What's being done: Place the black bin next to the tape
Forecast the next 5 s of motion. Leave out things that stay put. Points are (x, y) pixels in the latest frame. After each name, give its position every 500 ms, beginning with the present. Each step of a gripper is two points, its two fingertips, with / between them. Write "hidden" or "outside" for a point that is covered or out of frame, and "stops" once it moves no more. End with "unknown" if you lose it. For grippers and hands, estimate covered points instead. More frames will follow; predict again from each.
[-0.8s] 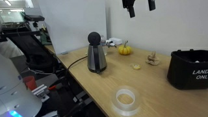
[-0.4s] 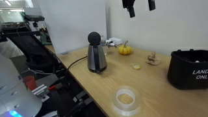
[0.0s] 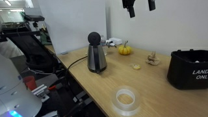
gripper: (153, 10)/(134, 17) (153, 10)/(134, 17) (166, 5)/(147, 13) (179, 19)/(160, 23) (187, 36)/(167, 38) (189, 42)/(168, 43) (192, 42)/(170, 44) (192, 48)/(168, 52) (191, 54)/(168, 57) (185, 60)/(168, 62) (181, 59)/(174, 60)

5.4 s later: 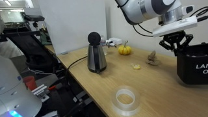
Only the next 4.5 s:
black landfill bin: (201, 64) (195, 59) (170, 54) (160, 58) (152, 63) (153, 67) stops
gripper: (179, 55)/(177, 56) (172, 48)/(170, 48) (152, 41)/(151, 41) (145, 43)/(145, 43) (144, 49)/(144, 49) (148, 53)/(147, 53) (153, 52)/(150, 50) (162, 42)/(156, 40) (164, 32)/(153, 31) (162, 32)/(150, 31)

